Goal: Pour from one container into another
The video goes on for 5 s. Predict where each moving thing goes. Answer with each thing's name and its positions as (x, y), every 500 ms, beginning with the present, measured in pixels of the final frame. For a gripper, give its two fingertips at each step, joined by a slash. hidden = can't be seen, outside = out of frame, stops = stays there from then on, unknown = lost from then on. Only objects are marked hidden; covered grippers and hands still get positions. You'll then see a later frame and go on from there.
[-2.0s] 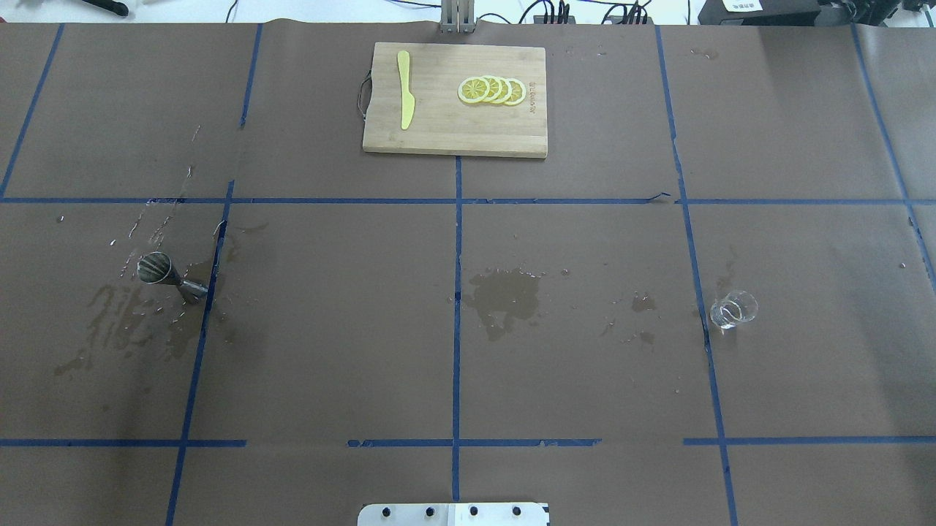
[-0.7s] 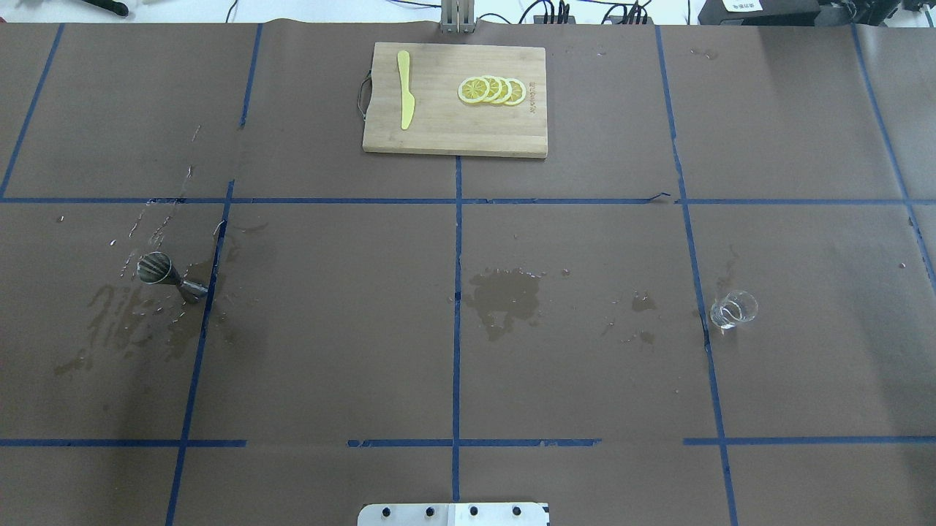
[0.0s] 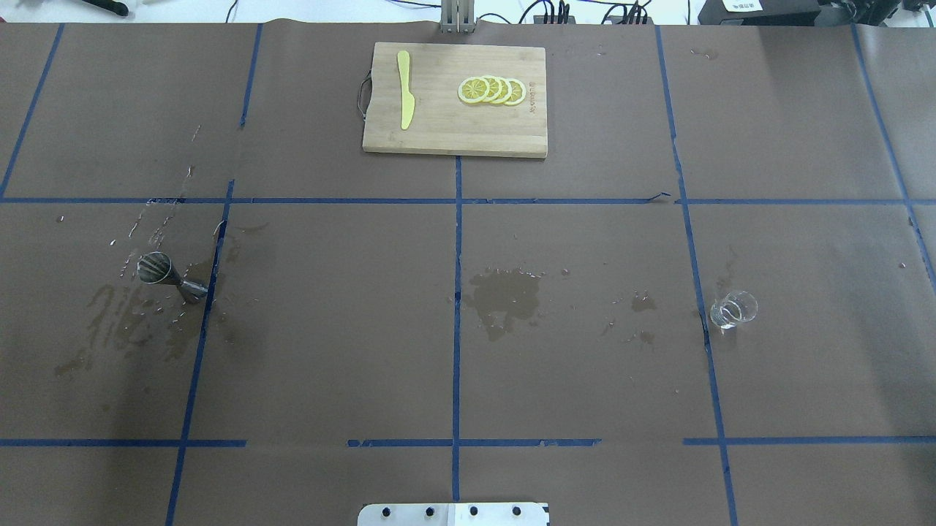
robot's left gripper: outside outside outside outside outside (12, 179)/(44, 208) (67, 216)/(104, 241) (95, 244)/(141, 264) (115, 262)/(163, 279) (156, 276)/(205, 290) (155, 279)/(204, 293)

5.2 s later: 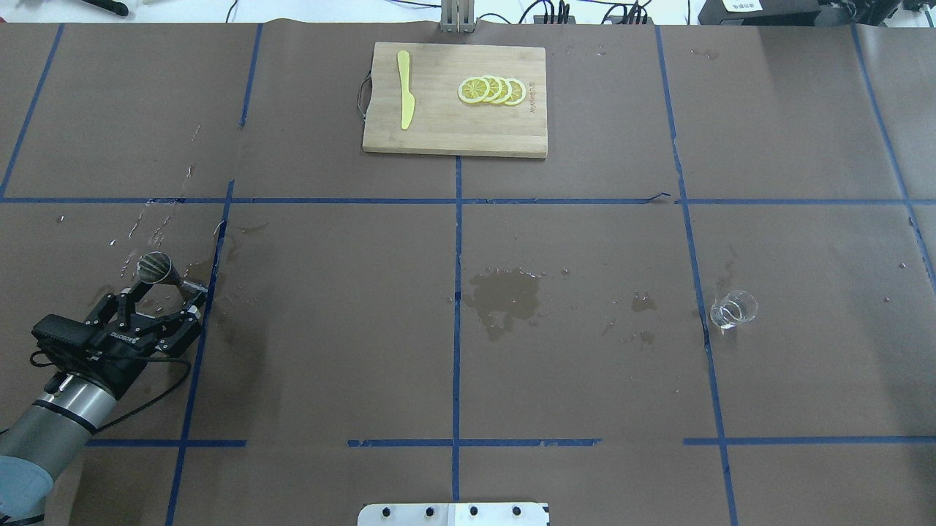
robot's left gripper: (152, 281)/(201, 295) (149, 283)/(199, 298) (149, 278)/(195, 292) (145, 266)/(192, 280) (153, 264)/(197, 277) (161, 266)/(199, 278) (169, 267)/(197, 277) (170, 268)/(197, 276) (177, 270)/(196, 276) (187, 271)/(197, 275) (182, 253)/(193, 260)

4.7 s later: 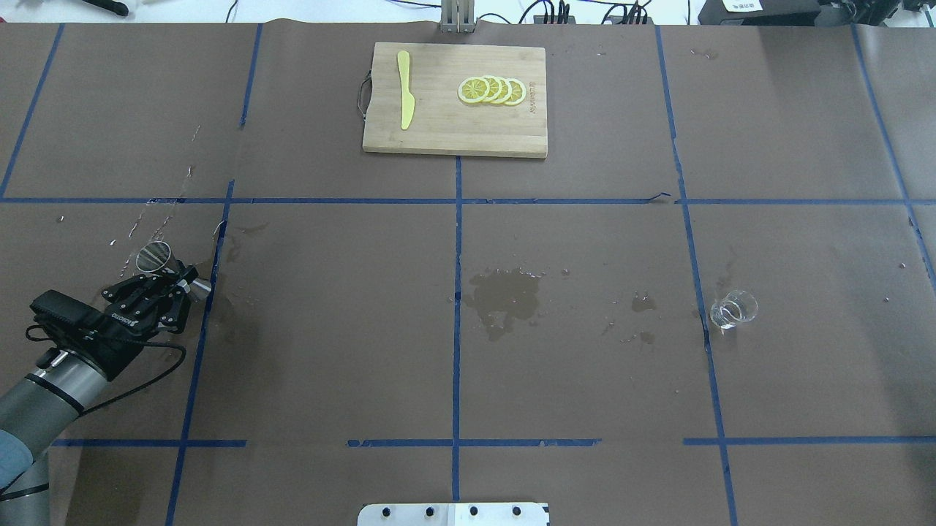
steel jigger: (173, 270) (182, 262) (222, 255) (291, 240) (388, 240) (455, 250) (481, 259) stops
robot's left gripper: (184, 266)/(195, 270) (193, 251)/(204, 259) (237, 249)/(244, 260) (310, 227)/(314, 240) (408, 231)/(410, 245) (478, 257)/(481, 272) (491, 263)/(494, 277) (489, 261)/(492, 275) stops
robot's right gripper: outside outside outside outside outside outside outside (838, 209)/(901, 221) (764, 232)/(824, 244) (724, 265)/(785, 272) (720, 280)/(780, 286)

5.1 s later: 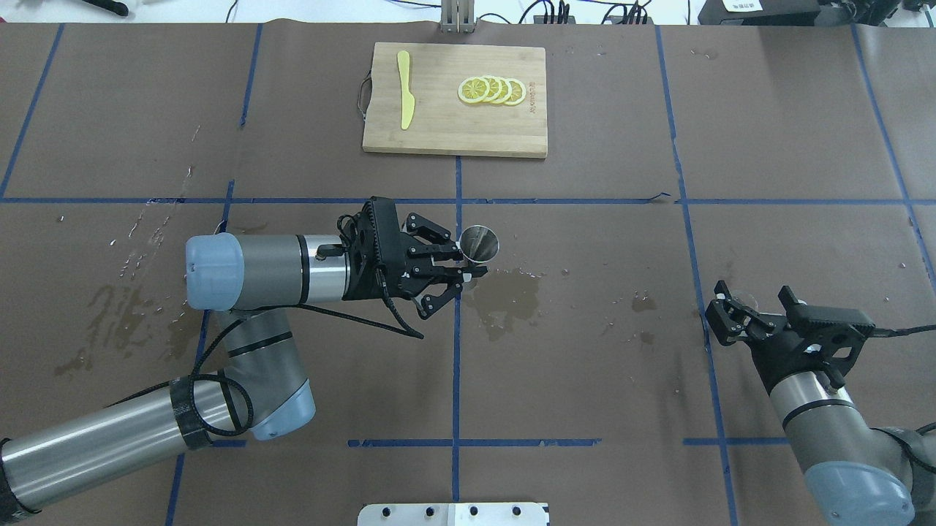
steel jigger: (477, 256) (476, 256) (474, 257) (472, 257) (470, 257) (468, 259) (468, 259) (468, 259) (462, 248) (459, 239) (459, 236)
small clear glass beaker: (734, 311) (734, 311) (734, 311) (734, 311) (734, 311) (734, 311) (738, 311) (736, 309) (731, 305) (723, 289) (710, 265)
robot's left gripper: (485, 258)/(488, 271) (484, 258)/(487, 272) (483, 259)/(486, 273) (480, 260)/(484, 274) (478, 260)/(481, 274) (477, 261)/(480, 274) (477, 261)/(480, 274) (477, 261)/(480, 274) (470, 251)/(473, 265) (465, 237)/(468, 251) (464, 236)/(468, 249)
robot's right gripper: (719, 282)/(779, 288) (712, 289)/(771, 293) (714, 296)/(772, 300) (707, 303)/(764, 306) (700, 305)/(757, 307) (704, 306)/(756, 308) (711, 304)/(745, 305) (711, 301)/(742, 302) (704, 298)/(734, 297) (702, 290)/(733, 289) (687, 259)/(719, 255)

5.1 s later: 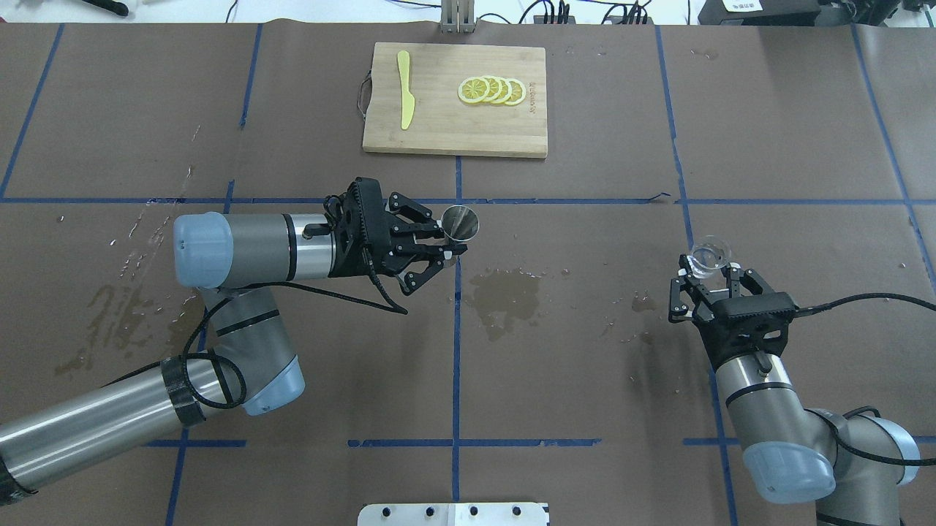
small clear glass beaker: (708, 260) (669, 229) (598, 207) (550, 200) (517, 196) (505, 197) (494, 193) stops
robot's right gripper: (682, 253)/(715, 248) (650, 229)/(685, 220) (575, 204)/(611, 190) (528, 196)/(563, 179) (506, 197)/(539, 178) (502, 201)/(532, 180) (496, 194)/(522, 172) (503, 192)/(521, 165) stops

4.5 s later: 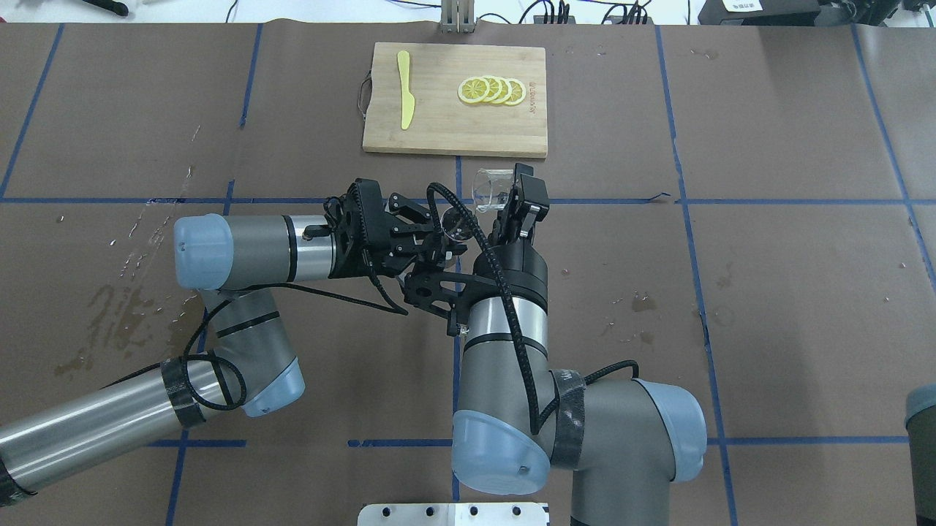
steel jigger: (459, 235) (459, 235) (459, 235) (458, 234) (454, 231) (437, 224) (413, 218) (358, 218) (268, 244) (174, 265) (114, 275)
small clear glass beaker: (494, 188) (495, 185) (495, 181) (495, 175) (528, 151) (536, 151) stops
robot's left gripper: (464, 236)/(468, 250) (464, 236)/(468, 250) (464, 236)/(467, 249) (463, 235)/(466, 248) (462, 234)/(465, 247) (456, 228)/(460, 241) (425, 219)/(429, 232) (373, 220)/(376, 233) (288, 250)/(291, 263) (194, 266)/(198, 279) (131, 273)/(136, 284)
robot's right gripper: (506, 190)/(520, 162) (506, 190)/(520, 162) (501, 183)/(521, 155) (496, 177)/(524, 151) (526, 155)/(557, 130) (535, 151)/(566, 128) (537, 157)/(567, 135) stops

